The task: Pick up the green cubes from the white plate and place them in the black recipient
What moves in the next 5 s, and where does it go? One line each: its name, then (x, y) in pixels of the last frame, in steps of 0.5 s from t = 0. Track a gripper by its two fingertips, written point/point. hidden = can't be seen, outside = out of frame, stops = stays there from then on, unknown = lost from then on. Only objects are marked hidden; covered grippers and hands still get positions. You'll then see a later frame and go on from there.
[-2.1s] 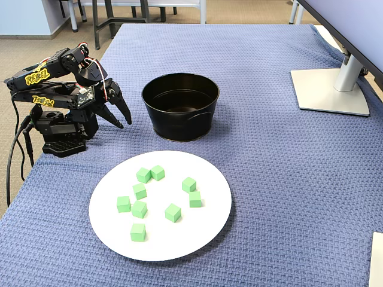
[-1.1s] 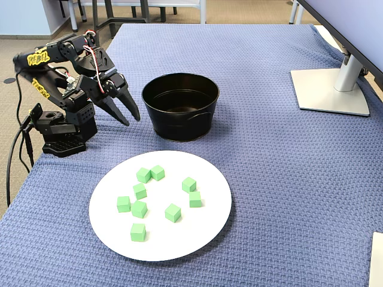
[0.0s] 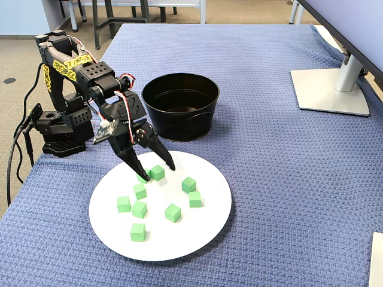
green cube: (173, 213) (173, 213) (173, 213) (173, 213) (174, 214) (173, 214) (171, 212) (164, 197) (153, 137) (170, 86) (177, 97)
gripper: (153, 183)/(168, 178) (149, 197)/(160, 200) (157, 209)/(168, 214) (166, 214)/(176, 218) (169, 217)/(177, 220) (169, 219)/(173, 221) (169, 218)/(171, 219) (162, 207)/(164, 208) (147, 136)/(149, 136) (170, 85)/(172, 84) (173, 86)/(186, 79)

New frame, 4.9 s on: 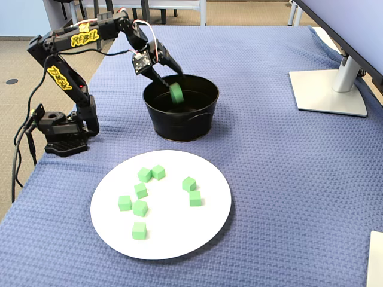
green cube: (176, 93) (181, 114) (181, 114) (181, 114) (181, 114) (181, 114) (181, 114) (181, 114) (181, 114) (181, 114) hidden
green cube: (189, 185) (189, 185) (189, 185) (189, 185) (189, 185) (189, 185) (189, 185) (189, 185) (189, 186) (187, 176) (179, 120)
gripper: (172, 86)/(180, 81) (178, 88)/(189, 79) (170, 158)/(182, 151) (171, 188)/(182, 181) (180, 185)/(190, 178) (186, 182)/(197, 173) (188, 192)/(198, 184) (187, 195)/(196, 188) (189, 194)/(191, 192) (190, 190)/(192, 189) (178, 119)/(180, 117)

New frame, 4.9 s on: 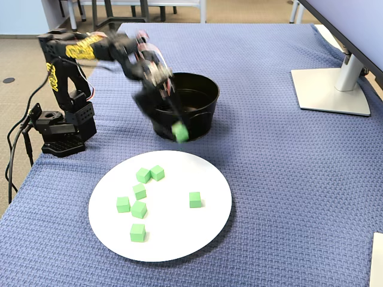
green cube: (180, 132) (173, 72) (175, 111) hidden hidden hidden hidden hidden hidden hidden hidden
gripper: (180, 135)/(182, 134) (174, 73)/(175, 72) (176, 92)/(185, 82) (189, 103)/(203, 91) (182, 176)/(199, 167) (180, 202)/(205, 186) (183, 212)/(205, 195) (178, 205)/(204, 196) (178, 207)/(203, 204) (182, 210)/(205, 207) (187, 204)/(206, 200)

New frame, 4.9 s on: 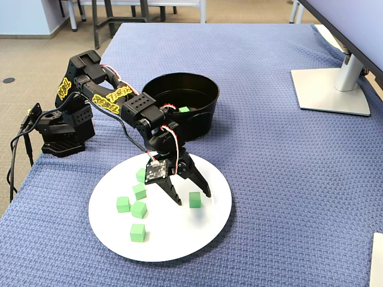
green cube: (195, 200) (195, 200) (195, 200) (192, 200) (186, 198) (179, 180) (168, 113) (175, 84) hidden hidden hidden
gripper: (186, 207)/(205, 203) (188, 203)/(201, 200) (188, 204)/(200, 201) (187, 205)/(196, 203) (187, 205)/(190, 205) (180, 186)/(182, 185) (167, 110)/(168, 108) (175, 84)/(177, 83) (180, 93)/(198, 78) (180, 84)/(202, 63) (154, 153)/(184, 138)

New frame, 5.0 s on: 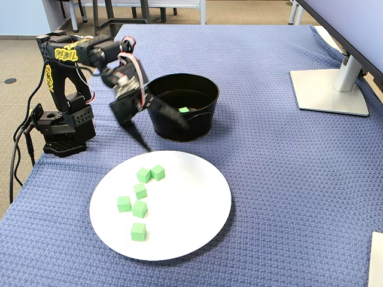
green cube: (138, 233) (138, 233) (138, 233) (137, 232) (137, 232) (132, 230) (134, 200) (150, 142) (168, 98) (187, 108) hidden
gripper: (154, 153)/(184, 138) (131, 208)/(162, 199) (121, 241)/(146, 235) (124, 243)/(144, 239) (132, 241)/(145, 237) (132, 240)/(134, 239) (127, 212)/(130, 212) (154, 135)/(156, 134) (168, 95)/(170, 93) (172, 90)/(184, 79) (166, 115)/(179, 106)

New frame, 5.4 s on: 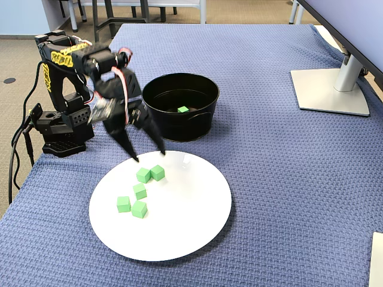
green cube: (139, 209) (139, 209) (139, 209) (139, 209) (140, 210) (141, 210) (134, 202) (153, 137) (170, 93) hidden hidden
gripper: (143, 164)/(158, 160) (136, 190)/(152, 190) (135, 204)/(151, 205) (134, 210)/(149, 212) (135, 215)/(148, 217) (137, 217)/(140, 217) (132, 208)/(134, 209) (148, 143)/(150, 143) (173, 92)/(175, 91) (175, 85)/(192, 72) (165, 124)/(181, 117)

